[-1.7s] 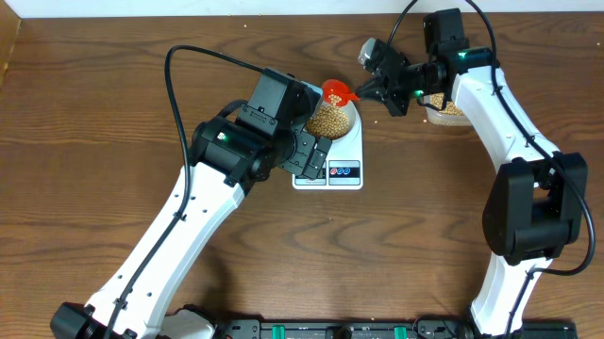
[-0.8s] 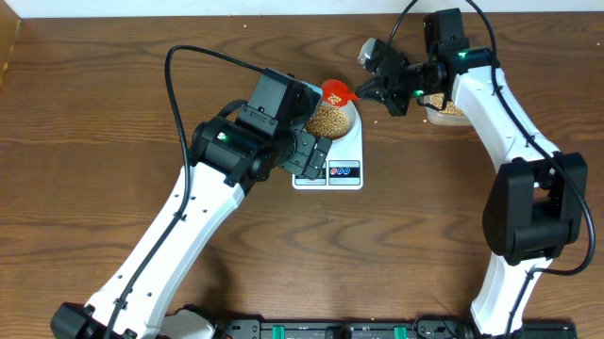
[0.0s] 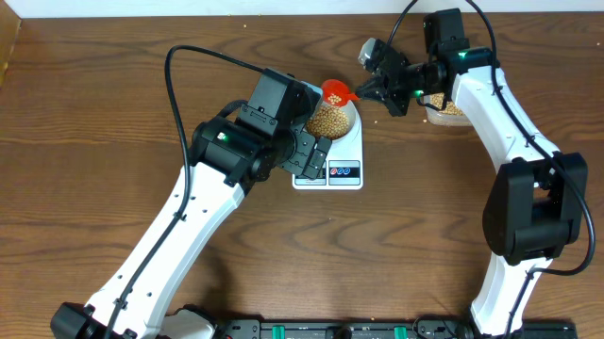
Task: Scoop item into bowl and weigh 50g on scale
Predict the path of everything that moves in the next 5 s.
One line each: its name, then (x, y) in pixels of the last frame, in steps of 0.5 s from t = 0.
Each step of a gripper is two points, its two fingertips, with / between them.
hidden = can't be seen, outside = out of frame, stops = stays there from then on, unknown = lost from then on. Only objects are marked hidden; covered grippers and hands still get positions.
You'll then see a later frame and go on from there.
red plastic scoop: (340, 93) (340, 93) (340, 93) (339, 92) (338, 91) (338, 87) (339, 84) (340, 82) (339, 83) (345, 72) (355, 51)

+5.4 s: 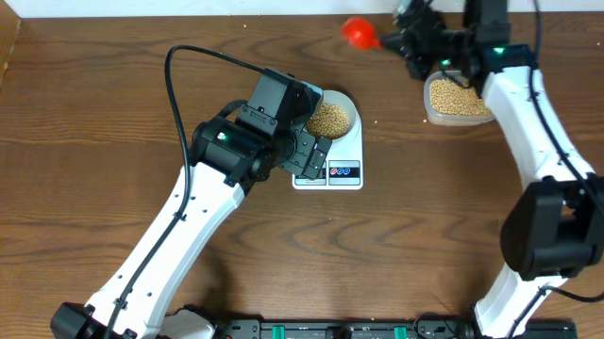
red plastic scoop: (363, 35) (421, 50) (463, 71) (471, 88) (465, 88) (459, 88) (466, 88) (462, 82) (418, 83) (368, 87) (344, 93)
robot's right gripper: (385, 40)/(385, 40) (451, 47)/(451, 47) (477, 71)/(477, 71) (483, 85)/(483, 85) (479, 88)/(479, 88) (468, 85)/(468, 85) (475, 86)/(475, 86) (488, 80)/(488, 80) (429, 81)/(429, 81) (387, 84)/(387, 84) (360, 92)/(360, 92)

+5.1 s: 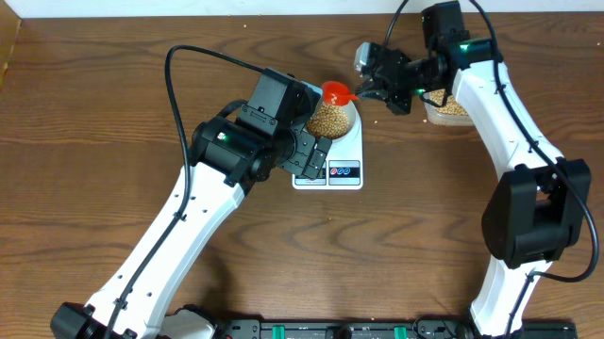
red plastic scoop: (340, 94) (337, 86) (347, 75) (419, 73) (449, 89) (450, 97) (453, 91) (452, 85) (413, 82) (368, 84) (344, 89)
robot's right gripper: (357, 92)/(357, 92) (356, 86)/(356, 86) (371, 74)/(371, 74) (441, 77)/(441, 77) (462, 88)/(462, 88) (461, 94)/(461, 94) (465, 90)/(465, 90) (470, 84)/(470, 84) (443, 77)/(443, 77) (382, 86)/(382, 86) (360, 91)/(360, 91)

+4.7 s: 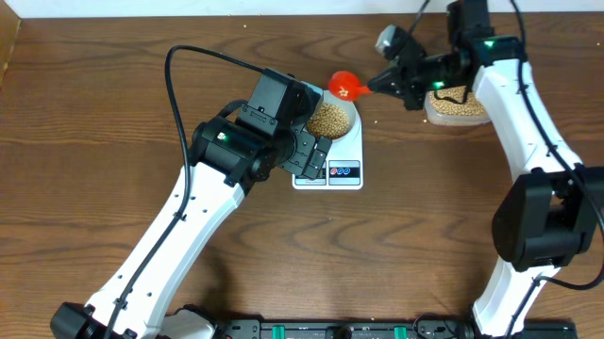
red plastic scoop: (349, 87) (340, 91) (340, 91) (357, 80) (385, 60) (395, 57) (336, 94) (336, 105) stops
robot's right gripper: (369, 86)/(369, 86) (359, 91)/(359, 91) (358, 92)/(358, 92) (358, 88)/(358, 88) (398, 63)/(398, 63) (408, 56)/(408, 56) (357, 96)/(357, 96) (354, 103)/(354, 103) stops

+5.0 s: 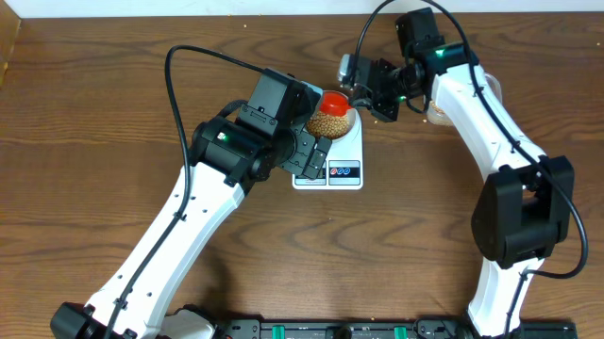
red plastic scoop: (337, 105) (335, 108) (334, 109) (332, 107) (333, 108) (334, 109) (331, 110) (330, 108) (331, 110) (332, 112) (330, 116)

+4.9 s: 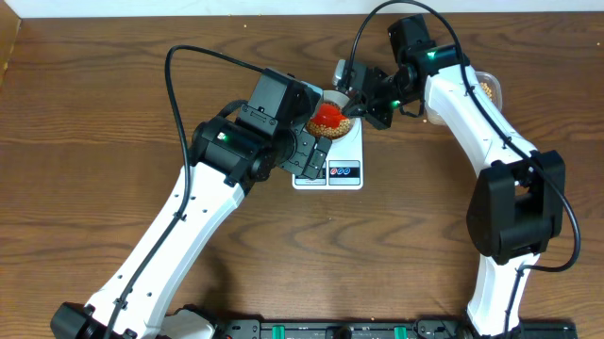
red plastic scoop: (330, 116) (327, 117) (328, 113) (335, 105) (334, 107) (331, 110) (327, 112) (327, 116) (328, 117) (331, 108) (334, 103)
robot's right gripper: (345, 113)/(345, 113) (342, 113)/(342, 113) (346, 107)/(346, 107) (356, 101)/(356, 101) (351, 104)/(351, 104) (347, 106)/(347, 106) (341, 111)/(341, 111) (342, 115)/(342, 115) (345, 113)/(345, 113) (351, 104)/(351, 104) (353, 100)/(353, 100)

